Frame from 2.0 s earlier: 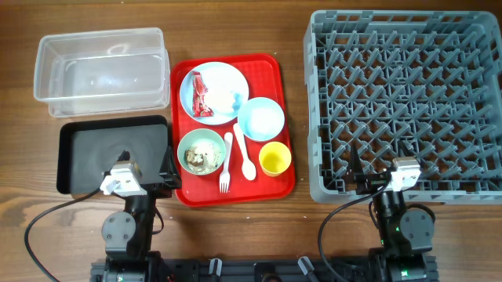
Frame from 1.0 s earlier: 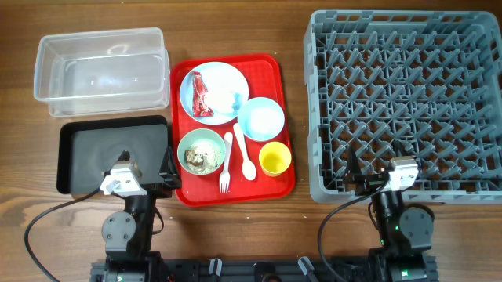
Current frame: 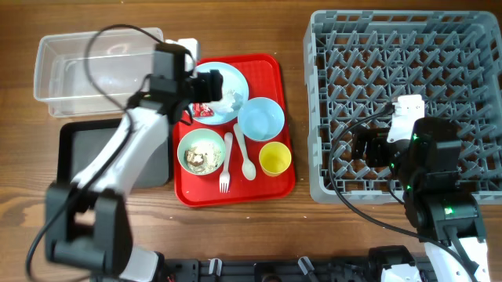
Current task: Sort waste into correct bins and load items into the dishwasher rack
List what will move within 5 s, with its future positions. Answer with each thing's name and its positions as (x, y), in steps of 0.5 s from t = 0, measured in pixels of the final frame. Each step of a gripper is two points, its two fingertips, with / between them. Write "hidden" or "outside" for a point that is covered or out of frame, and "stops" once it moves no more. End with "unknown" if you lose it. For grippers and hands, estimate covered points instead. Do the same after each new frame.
crumpled white napkin: (224, 99) (197, 64) (150, 76) (140, 81) (140, 81) (140, 81) (140, 81) hidden (140, 81) stops
red wrapper: (201, 96) (200, 96) (200, 96) hidden (146, 69) (141, 61) stops
green bowl: (202, 152) (202, 152) (202, 152) (202, 152) (202, 152) (202, 152) (202, 152) (174, 136) (146, 135) (139, 131) (170, 125)
rice and food scraps: (202, 156) (202, 156) (202, 156) (202, 156) (202, 156) (202, 156) (202, 156) (175, 141) (140, 153) (136, 158) (137, 157)
robot's left gripper: (191, 79)/(221, 79) (208, 89)/(208, 89) (157, 69)/(182, 65) (194, 99)/(211, 99) (152, 63)/(157, 61) (186, 115)/(207, 115) (223, 154)/(226, 154) (207, 133)/(207, 133) (149, 123)/(149, 123) (126, 115)/(126, 115) (168, 107)/(168, 107)

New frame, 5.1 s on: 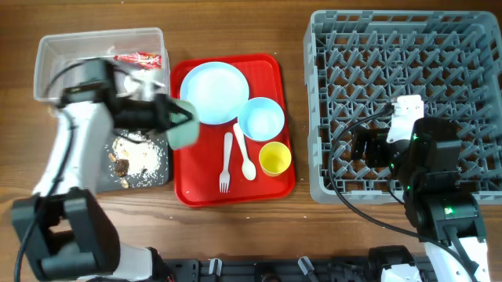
green bowl: (181, 124) (203, 146) stops
yellow cup: (275, 158) (275, 158) (275, 158) (281, 133) (287, 107) (309, 105) (334, 108) (398, 146) (382, 150) (382, 150) hidden
light blue bowl: (260, 119) (260, 119) (260, 119) (260, 119) (260, 119) (260, 119) (260, 119) (260, 119) (260, 119) (261, 120) (277, 98)
robot's left gripper: (192, 117)/(192, 117) (219, 146)/(232, 146) (251, 149)/(270, 153) (265, 90)/(265, 90) (283, 103)/(283, 103) (289, 109)/(290, 109) (190, 107)/(214, 100) (178, 108)/(203, 100) (170, 121)/(197, 112) (141, 132)/(169, 117) (141, 132)/(169, 117)
robot's right gripper: (353, 125)/(398, 121) (353, 125)/(398, 121) (353, 125)/(398, 121) (311, 130)/(341, 114) (293, 124)/(298, 97) (294, 120)/(297, 98) (331, 116)/(351, 113) (391, 140)/(418, 149) (377, 120)/(415, 133) (267, 112)/(291, 107) (291, 104)/(292, 104)

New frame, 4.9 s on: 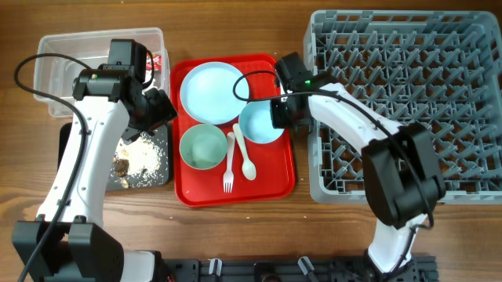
green bowl: (203, 146) (203, 146) (203, 146) (203, 146) (203, 146) (204, 147) (258, 83) (325, 49) (402, 36) hidden (372, 55)
light blue bowl: (261, 121) (342, 6) (364, 22) (344, 39) (330, 60) stops
white plastic fork: (229, 163) (229, 163) (229, 163) (229, 163) (229, 163) (229, 163) (237, 162) stops
robot's left gripper: (141, 132)/(169, 117) (140, 131)/(169, 115) (140, 131)/(169, 115) (140, 131)/(169, 115) (104, 147)/(139, 121) (94, 152)/(127, 123) (94, 152)/(127, 123) (94, 150)/(127, 120) stops
robot's right gripper: (283, 120)/(283, 120) outside (378, 22)/(378, 22) (348, 45)/(360, 43) (258, 100)/(284, 91) (227, 146)/(232, 145) (245, 131)/(245, 131) (434, 3)/(434, 3) (414, 42)/(415, 42) (365, 55)/(392, 52) (243, 147)/(265, 140)

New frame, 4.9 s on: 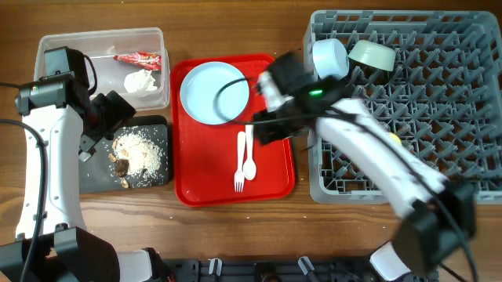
white plastic spoon: (249, 151) (260, 150) (287, 120) (324, 119) hidden hidden hidden hidden hidden (323, 121) hidden
white plastic fork: (240, 162) (240, 162) (240, 162) (240, 162) (240, 162) hidden (252, 148) hidden hidden (325, 124) hidden
robot's right gripper: (256, 134)/(278, 127) (259, 154)/(269, 152) (284, 121)/(287, 120) (323, 119)/(345, 120) (239, 149)/(262, 144) (253, 181)/(264, 180) (248, 160)/(267, 154) (254, 162)/(265, 158) (277, 140)/(284, 138) (324, 129)/(346, 130) (251, 84)/(275, 80)

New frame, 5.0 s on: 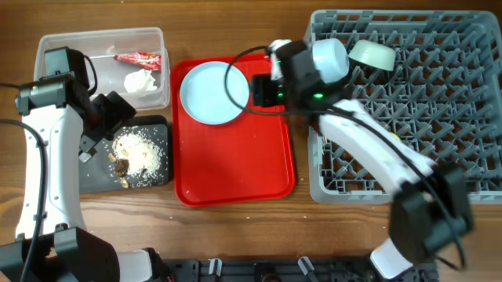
light blue plate: (214, 93) (215, 94) (272, 99) (358, 100) (364, 108) stops
robot's left gripper: (96, 149)/(129, 119) (97, 149)/(129, 119) (97, 149)/(129, 119) (103, 145)/(134, 115) (115, 131)/(149, 106) (145, 152)/(184, 140) (132, 170)/(174, 165) (132, 171)/(175, 165) (133, 171)/(175, 165) (131, 173)/(173, 167) (120, 144)/(160, 141)
robot's right gripper: (251, 84)/(275, 80) (240, 109)/(253, 108) (318, 79)/(318, 79) (409, 86)/(409, 85) (346, 89)/(393, 85) (350, 125)/(392, 123) (359, 147)/(404, 145) (366, 141)/(415, 134) (349, 146)/(392, 141) stops

